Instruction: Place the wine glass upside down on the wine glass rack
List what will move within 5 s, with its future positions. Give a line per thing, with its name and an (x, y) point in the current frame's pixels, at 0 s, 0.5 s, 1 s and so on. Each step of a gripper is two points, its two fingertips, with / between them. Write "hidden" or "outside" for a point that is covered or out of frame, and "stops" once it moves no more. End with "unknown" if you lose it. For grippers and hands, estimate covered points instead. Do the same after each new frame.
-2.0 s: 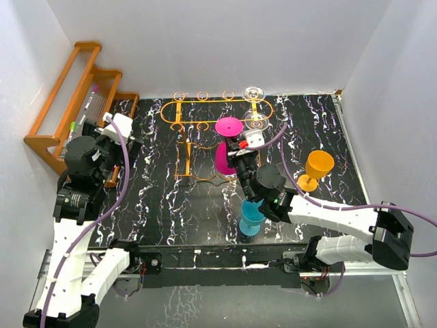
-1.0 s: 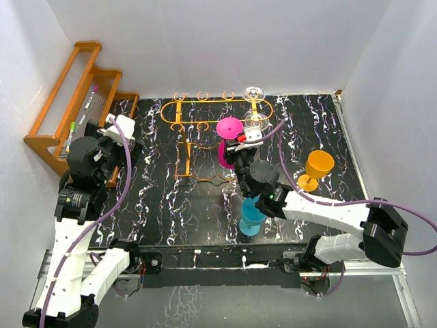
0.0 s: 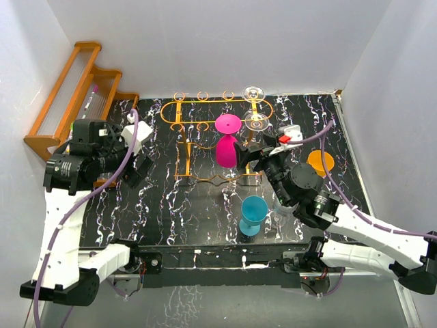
robot's left gripper: (127, 154)/(147, 174) (142, 165)/(157, 186) (187, 174)/(193, 195) (220, 183)/(225, 200) (231, 182)/(238, 198) (242, 190)/(248, 203) (266, 179)/(273, 192) (273, 188)/(280, 201) (276, 186)/(283, 199) (278, 189)/(283, 197) (278, 194)/(279, 195)
robot's right gripper: (235, 141)/(263, 134) (245, 129)/(274, 122) (276, 119)/(303, 122) (298, 121)/(321, 135) (310, 115)/(329, 130) (311, 121)/(331, 135) (322, 122)/(343, 138) (345, 120)/(366, 139) (347, 118)/(368, 138) (350, 119)/(371, 140) (354, 120)/(377, 141)

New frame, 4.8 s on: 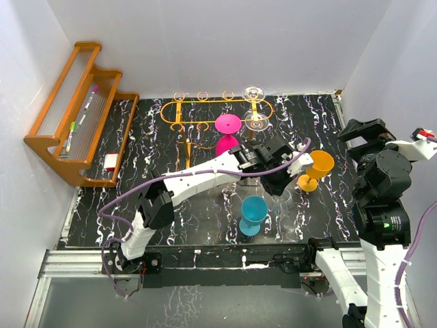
clear wine glass: (281, 203) (275, 198) (246, 125) (219, 90) (173, 66) (142, 91) (151, 110) (152, 117) (156, 122) (157, 123) (170, 121)
robot's left gripper: (280, 194)/(280, 195) (272, 184)/(273, 185) (239, 118)/(240, 119) (183, 71)/(185, 72) (144, 66)/(146, 66) (109, 107)/(112, 108) (122, 121)/(124, 122) (127, 127)/(129, 128) (129, 132)/(131, 133) (132, 133)/(134, 134) (121, 119)/(147, 133)
robot's right gripper: (353, 119)/(375, 141) (362, 115)/(386, 136) (357, 95)/(382, 108) (299, 118)/(303, 91) (295, 113)/(288, 89) (196, 118)/(197, 111) (167, 131)/(172, 118) (161, 116)/(172, 106) (175, 98)/(179, 95) (161, 104)/(163, 103) (167, 102)/(168, 102)

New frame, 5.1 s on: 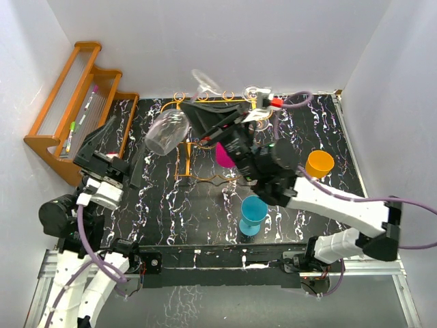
clear wine glass: (176, 120) (200, 152) (201, 165) (199, 157) (202, 144) (203, 140) (204, 143) stops
robot's left gripper: (116, 115)/(147, 134) (96, 109)/(131, 126) (103, 126)/(133, 136) (104, 128)/(133, 133) (111, 133)/(139, 137) (111, 133)/(139, 138) (112, 133)/(140, 138) (113, 135)/(141, 140) (107, 130)/(136, 138) (95, 124)/(126, 132) (92, 126)/(124, 134)
robot's right gripper: (183, 101)/(184, 100) (198, 140)/(200, 139) (200, 156)/(202, 155) (196, 148)/(198, 147) (201, 137)/(204, 136) (200, 134)/(203, 133) (200, 135)/(204, 133) (197, 143)/(210, 138) (200, 168)/(220, 151) (259, 133)/(285, 129) (308, 111)/(332, 121)

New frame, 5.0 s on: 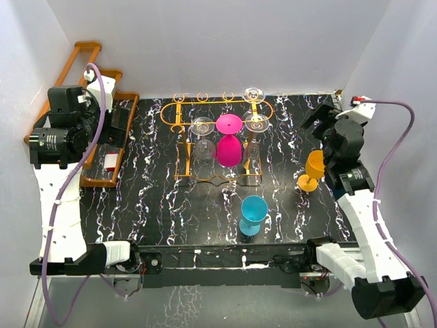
orange wine glass: (316, 169) (316, 169) (316, 169) (316, 169) (316, 169) (315, 167) (342, 102) (350, 46) (243, 37) (167, 85) (145, 96)
robot's left gripper: (92, 126)/(124, 134) (104, 135)/(133, 145) (108, 137)/(136, 147) (110, 141)/(137, 151) (109, 141)/(136, 151) (105, 136)/(133, 147) (108, 93)/(138, 102) (149, 81)/(155, 83) (144, 72)/(144, 83) (131, 76)/(132, 99) (126, 74)/(124, 88)
robot's right gripper: (309, 110)/(332, 120) (313, 142)/(318, 144) (306, 151)/(312, 153) (309, 154)/(315, 156) (307, 157)/(313, 158) (310, 157)/(312, 158) (346, 95)/(347, 95) (362, 62)/(362, 62) (263, 55)/(263, 54) (191, 104)/(192, 103) (168, 113)/(169, 112)

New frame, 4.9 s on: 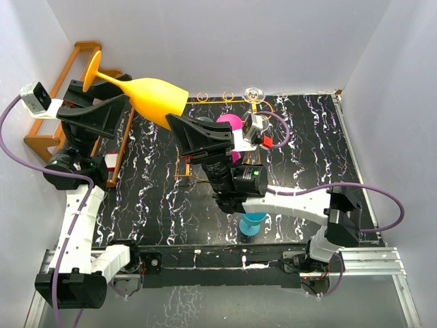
orange wine glass: (145, 96) (144, 94) (142, 95) (148, 98) (149, 94) (140, 72) (154, 81) (162, 93) (166, 100) (178, 109) (178, 110)
robot's left gripper: (128, 75)/(125, 92) (117, 73)/(117, 74) (121, 68)/(121, 69) (132, 72)/(132, 73) (139, 72)/(140, 73) (136, 55)/(137, 56) (156, 67)/(157, 67) (163, 80)/(164, 81) (167, 88)/(167, 89) (178, 98)/(179, 99) (178, 99)/(179, 100)
robot's right gripper: (170, 113)/(170, 111) (165, 114)/(166, 113) (154, 123)/(154, 122) (160, 127)/(160, 126) (159, 141)/(161, 126) (190, 156)/(186, 140) (242, 155)/(243, 144) (254, 150)/(265, 144) (258, 144)/(271, 140) (253, 143)/(266, 139) (253, 143)/(266, 139)

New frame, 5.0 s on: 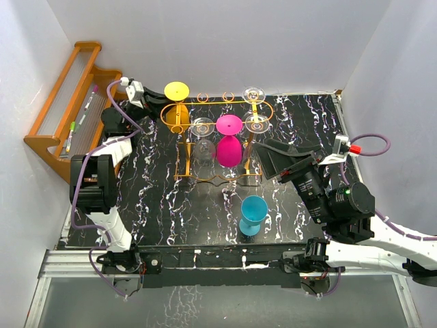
robot's left gripper: (178, 99)/(179, 100) (178, 100)/(179, 101) (183, 99)/(183, 101) (182, 102)/(182, 103) (181, 104)/(181, 105) (180, 107)/(184, 116) (171, 100)/(182, 121) (147, 108)/(162, 127) (118, 126)/(143, 137) (98, 147)/(127, 147) (91, 145)/(123, 147)
robot's right gripper: (253, 143)/(266, 139) (252, 142)/(264, 140) (253, 140)/(264, 140) (260, 138)/(270, 138) (263, 136)/(274, 139) (267, 133)/(278, 139) (259, 137)/(275, 143) (260, 133)/(287, 139) (264, 171)/(289, 170) (250, 208)/(272, 206) (263, 204)/(274, 205)

